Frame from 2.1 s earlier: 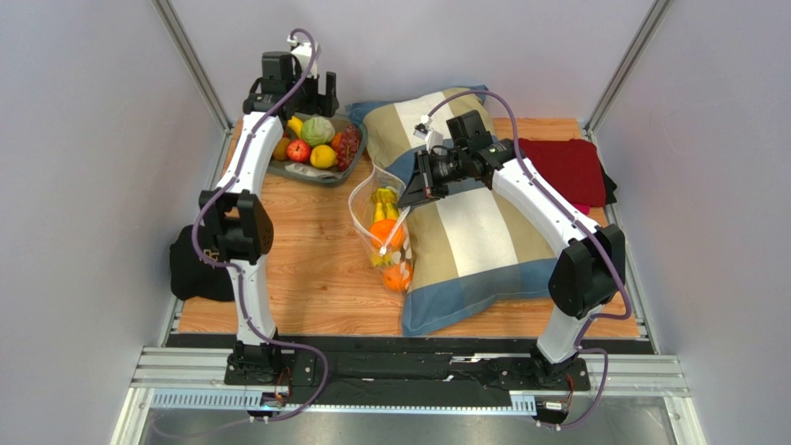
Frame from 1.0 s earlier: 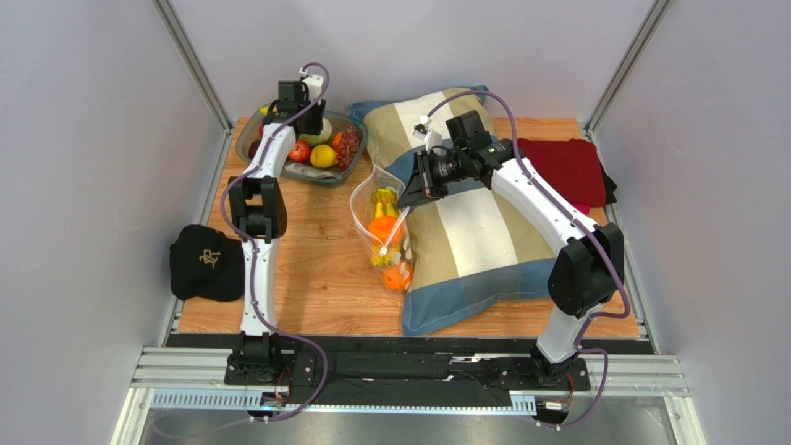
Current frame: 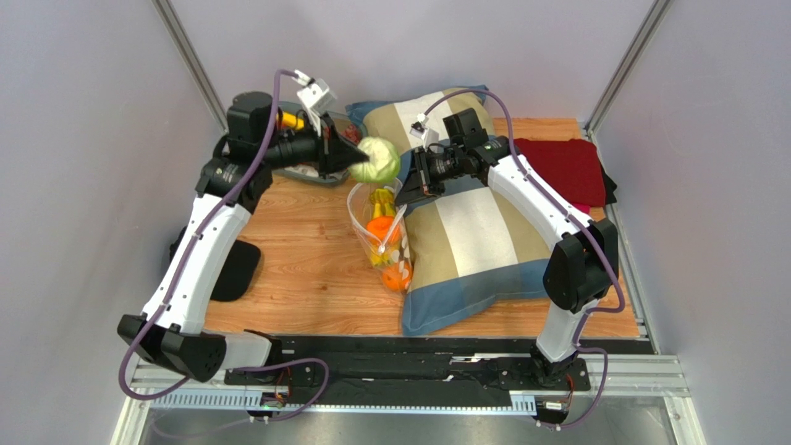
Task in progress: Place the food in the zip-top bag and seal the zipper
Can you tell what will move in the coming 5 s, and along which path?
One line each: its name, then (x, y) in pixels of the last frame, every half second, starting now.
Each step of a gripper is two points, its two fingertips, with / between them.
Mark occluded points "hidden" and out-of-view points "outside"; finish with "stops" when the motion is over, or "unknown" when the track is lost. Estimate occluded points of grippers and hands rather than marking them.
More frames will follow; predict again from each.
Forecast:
green cabbage: (376, 162) (374, 205) (380, 242) (379, 251) (376, 245) stops
yellow pear: hidden (324, 156) hidden (324, 156) hidden (324, 156) (324, 154) (333, 144) (367, 150) (383, 198) (377, 205)
robot's left gripper: (365, 152)/(365, 152) (368, 202)/(368, 202) (385, 236)/(385, 236) (379, 229)/(388, 250) (323, 145)/(345, 164) (308, 137)/(331, 145) (315, 152)/(334, 163) (313, 133)/(332, 144) (361, 154)/(375, 177) (368, 188)/(382, 206) (353, 173)/(373, 197)

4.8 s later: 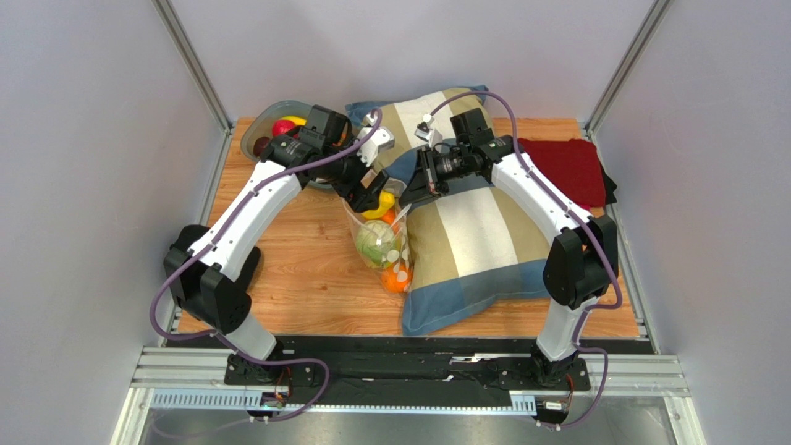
clear zip-top bag: (379, 231) (379, 230) (377, 234) (377, 234) (379, 235) (377, 235) (376, 249) stops
green cabbage: (377, 244) (377, 244) (373, 247) (373, 247) (372, 247) (373, 249) (372, 260) (370, 262) (367, 265) (370, 265) (377, 259)
yellow pear: (378, 205) (375, 204) (362, 212) (363, 214) (363, 213) (368, 214) (367, 224) (361, 225) stops
orange: (383, 222) (383, 224) (382, 230) (382, 230) (382, 231) hidden hidden hidden hidden (368, 245) (361, 251)
orange: (395, 278) (395, 278) (397, 279) (397, 280) (396, 281) (393, 282) (388, 296) (386, 298) (385, 299) (392, 296) (396, 294)
yellow banana bunch: (381, 229) (381, 229) (381, 234) (381, 234) (379, 236) (377, 238) (367, 258) (365, 260) (362, 260) (363, 262) (359, 270)
robot's left gripper: (358, 181)/(377, 205) (350, 167)/(358, 175) (388, 208)/(390, 210) (354, 178)/(373, 198) (329, 217)/(350, 227) (348, 226)/(348, 226) (364, 239)/(366, 242) (341, 209)/(347, 244) (356, 240)/(351, 252) (360, 258)/(360, 258) (374, 242)/(374, 242)
robot's right gripper: (400, 202)/(400, 202) (400, 202)/(400, 202) (399, 203)/(399, 203) (399, 203)/(399, 203) (396, 205)/(396, 205) (393, 208)/(393, 208) (386, 218)/(386, 218) (387, 218)/(387, 218) (379, 222)/(379, 222) (371, 220)/(377, 206) (431, 246)/(437, 219)

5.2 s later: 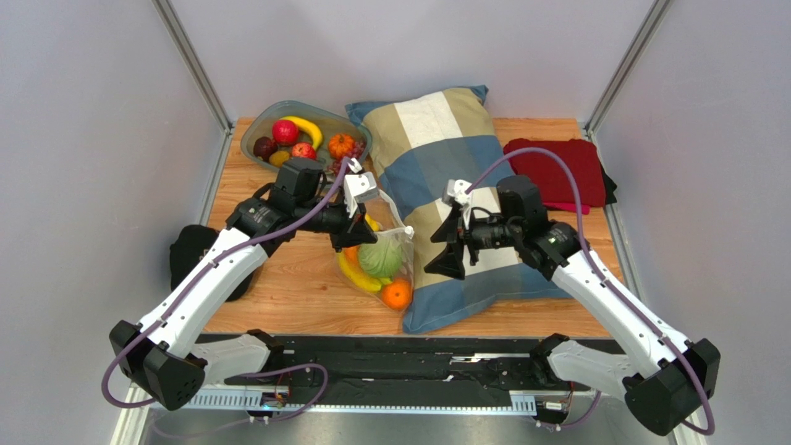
clear zip-top bag: (376, 251) (372, 257) (369, 263) (368, 263) (368, 263) (368, 263) (368, 264) (367, 271) stops
green cabbage: (381, 256) (376, 263) (373, 269) (372, 269) (372, 269) (372, 269) (371, 270) (368, 274) stops
yellow pear: (363, 226) (358, 233) (354, 239) (352, 239) (352, 239) (352, 239) (351, 240) (342, 248) (332, 252) stops
orange: (357, 255) (351, 263) (347, 271) stops
yellow banana bunch: (357, 273) (354, 283) (352, 290) stops
robot's left gripper: (377, 239)/(377, 239) (371, 249)/(371, 249) (369, 258)/(369, 258) (369, 259)/(369, 259) (369, 260)/(369, 260) (370, 261)/(370, 261) (370, 259)/(371, 262) (376, 225)/(378, 245) (393, 231)/(391, 252) (397, 240)/(396, 257) (395, 248)/(395, 250)
robot's right gripper: (424, 268)/(430, 241) (398, 255)/(404, 234) (391, 248)/(393, 238) (393, 251)/(395, 240) (394, 255)/(396, 248) stops

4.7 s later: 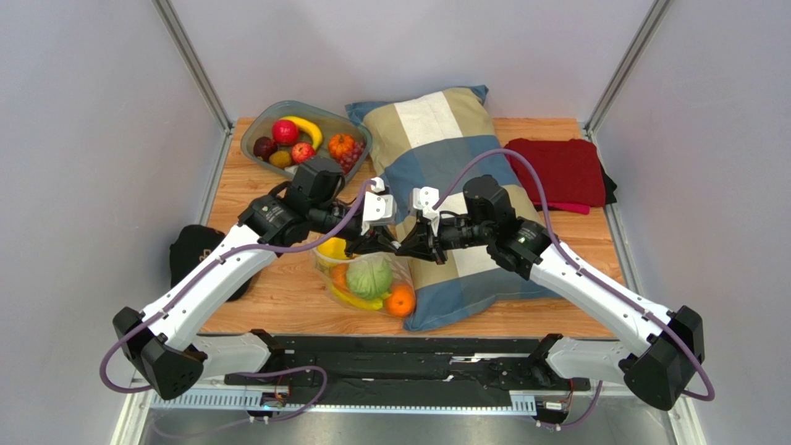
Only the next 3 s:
clear zip-top bag: (365, 276) (366, 277) (368, 277) (368, 276) (358, 274) (350, 267) (351, 260)
green cabbage: (368, 277) (372, 276) (375, 275) (378, 274) (367, 270) (358, 259) (360, 249)
yellow pear: (332, 252) (337, 255) (338, 259) (336, 261) (324, 259) (316, 251) (321, 242)
orange: (345, 277) (348, 276) (350, 279) (351, 282) (340, 280) (333, 272) (336, 261)
orange: (400, 300) (402, 301) (404, 301) (405, 300) (393, 298) (385, 293) (385, 285)
yellow banana bunch: (352, 294) (355, 295) (356, 297) (356, 298) (345, 296) (337, 293) (338, 284)
robot's left gripper: (397, 245)/(397, 249) (390, 249)/(390, 250) (355, 244)/(355, 245) (320, 247)/(321, 249) (292, 247)/(292, 249) (282, 241)/(283, 242) (296, 223)/(297, 224)
robot's right gripper: (394, 253)/(394, 253) (400, 254)/(400, 254) (410, 246)/(410, 246) (418, 241)/(418, 241) (418, 240)/(418, 240) (402, 232)/(402, 232) (398, 225)/(401, 218)

